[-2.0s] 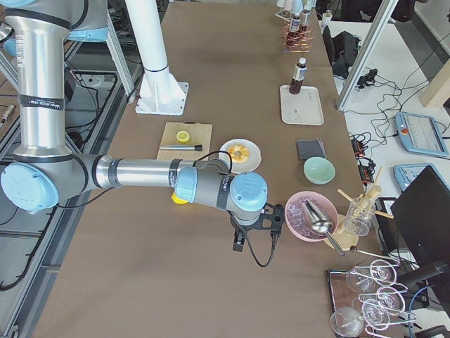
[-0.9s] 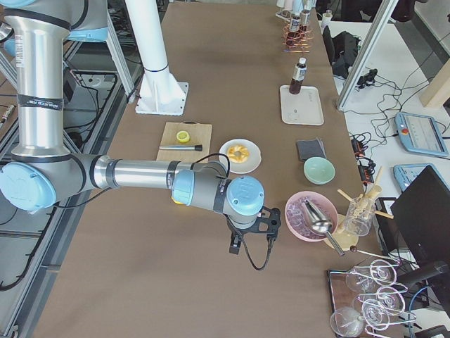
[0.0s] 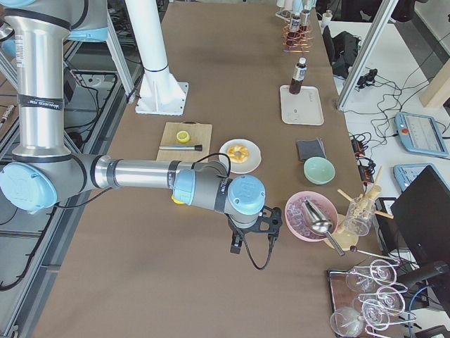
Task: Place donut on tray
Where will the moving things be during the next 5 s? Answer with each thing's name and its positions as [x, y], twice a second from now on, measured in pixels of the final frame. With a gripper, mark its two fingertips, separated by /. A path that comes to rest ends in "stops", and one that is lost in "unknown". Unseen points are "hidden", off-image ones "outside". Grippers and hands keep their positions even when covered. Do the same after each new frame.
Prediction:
robot gripper: [235, 254]/[236, 247] [235, 253]/[237, 246] [236, 252]/[237, 246] [237, 250]/[238, 244] [244, 225]/[245, 219] [251, 200]/[252, 194] [248, 194]/[248, 187] [243, 189]/[244, 183] [239, 185]/[240, 179] [238, 180]/[238, 175] [237, 175]/[237, 170]

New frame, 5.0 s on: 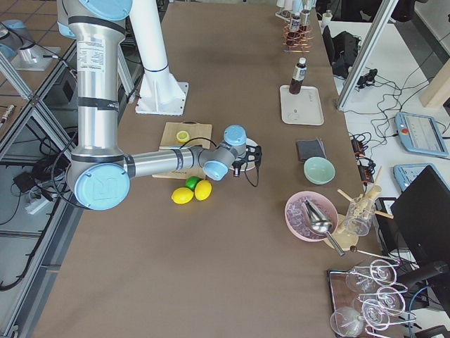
white plate: [238, 154] [247, 141] [259, 128] [279, 113] [294, 103] [297, 106] [301, 108] stops
glazed yellow donut: hidden hidden hidden hidden [294, 102] [297, 104] [300, 106] stops
robot gripper: [236, 175]/[237, 171] [241, 165]/[242, 161] [251, 152]/[252, 148] [269, 134]/[270, 130] [283, 120]/[284, 116] [284, 118]/[285, 115] [284, 116]/[286, 113] [285, 115]/[287, 111] [284, 117]/[287, 112] [284, 126]/[286, 121] [283, 138]/[285, 132]

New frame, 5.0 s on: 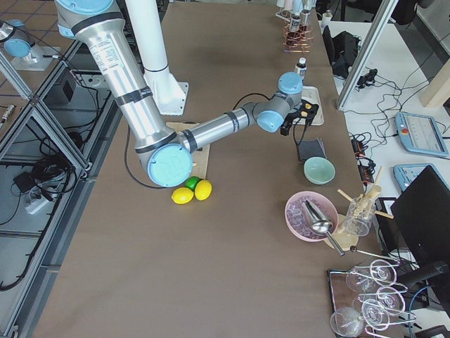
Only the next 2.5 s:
robot gripper: [284, 135]/[286, 130] [273, 170]/[275, 165] [263, 206]/[264, 199] [254, 233]/[255, 226] [250, 242]/[251, 236] [246, 252]/[247, 246]

